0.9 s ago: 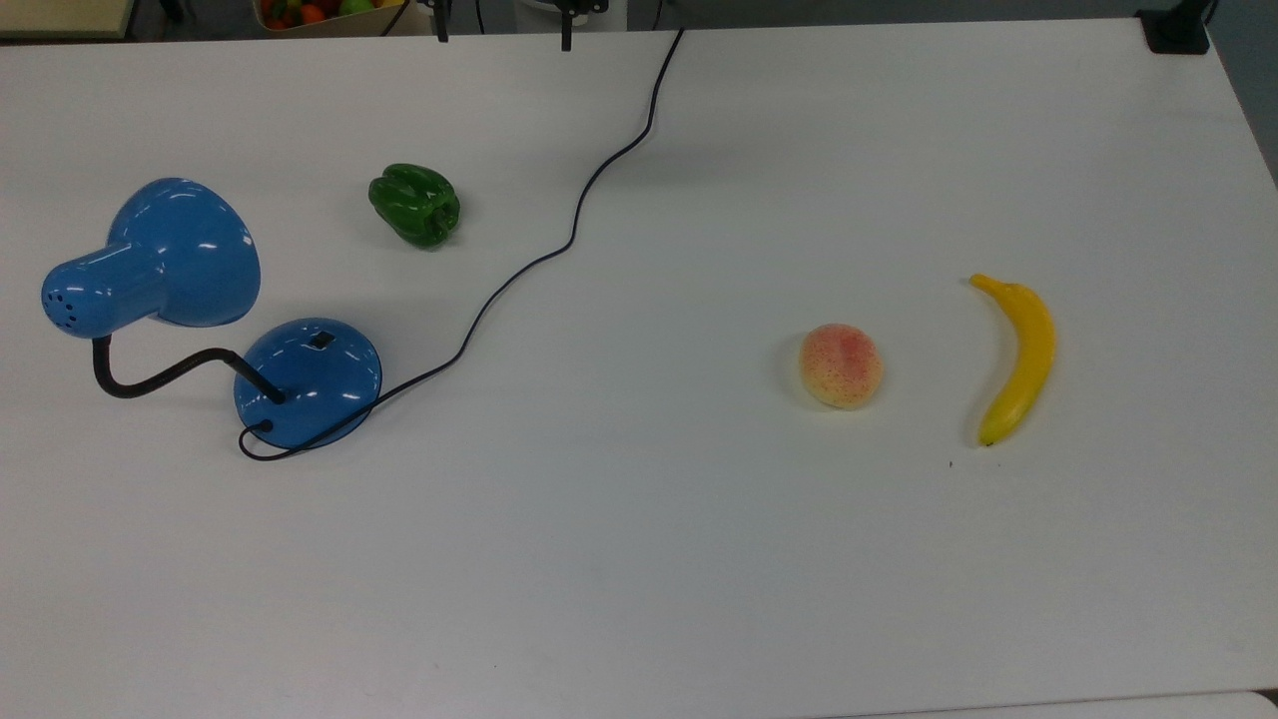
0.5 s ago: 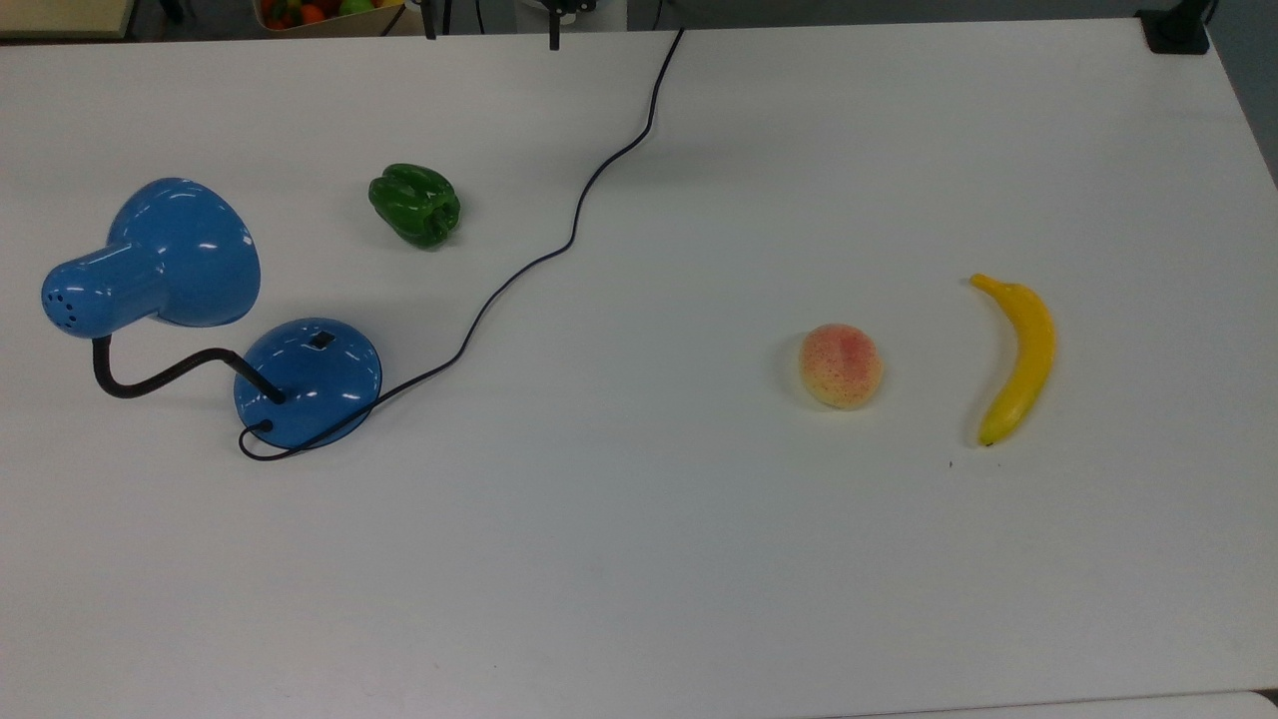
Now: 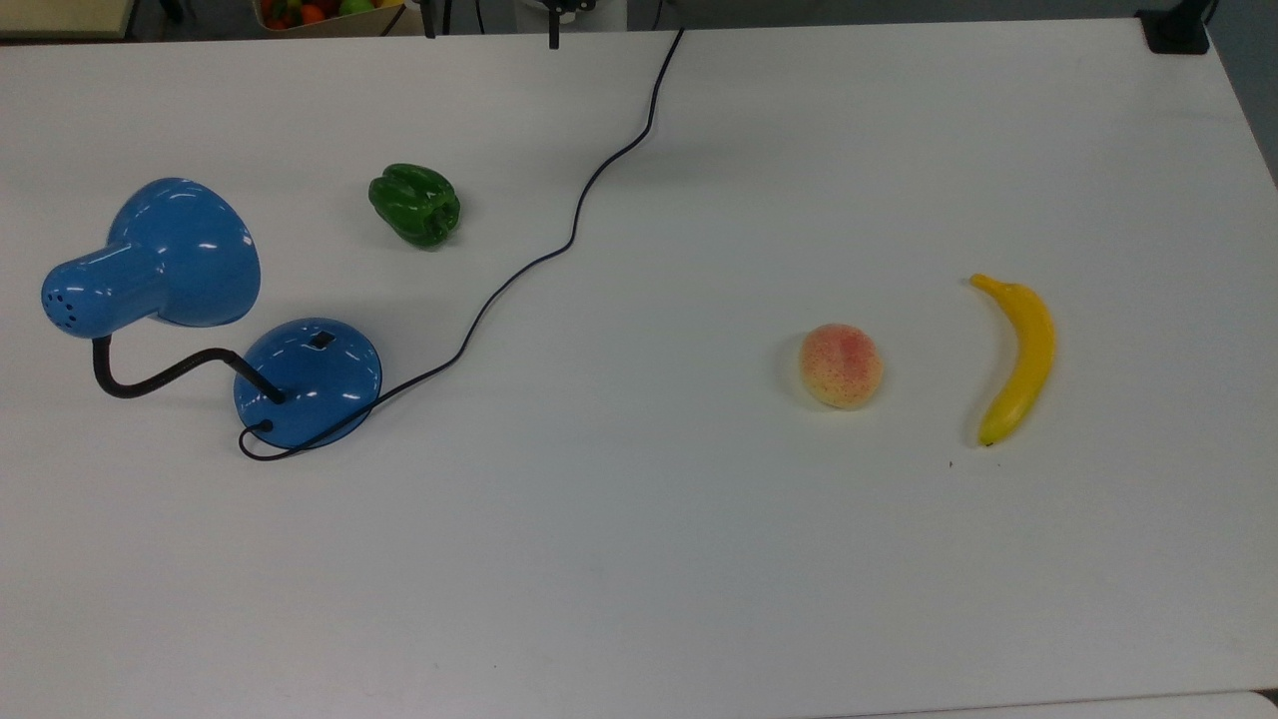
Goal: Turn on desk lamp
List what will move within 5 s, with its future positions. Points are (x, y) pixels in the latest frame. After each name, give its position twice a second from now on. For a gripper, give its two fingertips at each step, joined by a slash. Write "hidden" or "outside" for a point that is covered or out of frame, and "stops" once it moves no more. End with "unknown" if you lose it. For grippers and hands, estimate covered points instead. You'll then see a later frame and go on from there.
gripper: (436, 33)/(547, 45) (440, 34)/(544, 46) (488, 49)/(505, 51) (484, 61)/(485, 62) (458, 129)/(459, 129) (412, 215)/(412, 216) (368, 284)/(369, 285) (335, 310)/(336, 310) (318, 337)/(318, 337) (316, 348)/(317, 349) (312, 356)/(313, 356)

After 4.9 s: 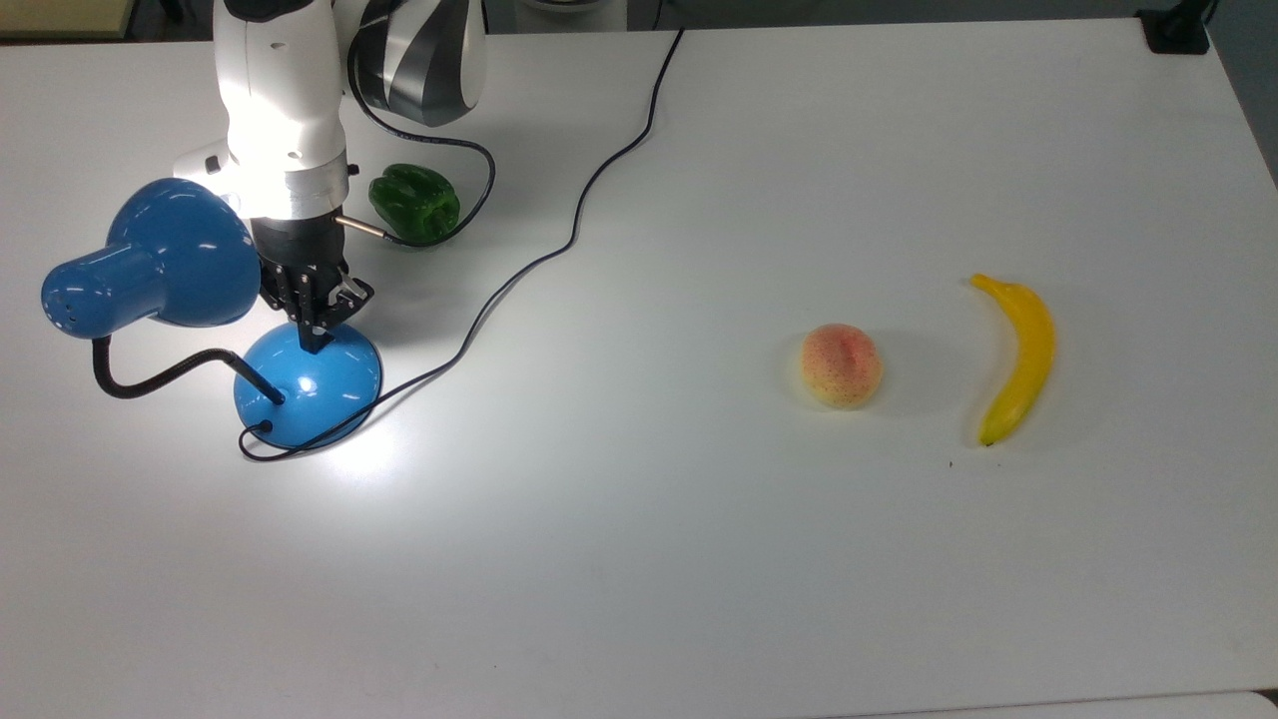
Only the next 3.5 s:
gripper: (312, 355)/(313, 355) (312, 356)/(313, 356) (321, 334)/(322, 334) (408, 257)/(409, 258) (511, 131)/(512, 131) (517, 63)/(521, 63) (459, 27)/(526, 29) (429, 6)/(540, 9)

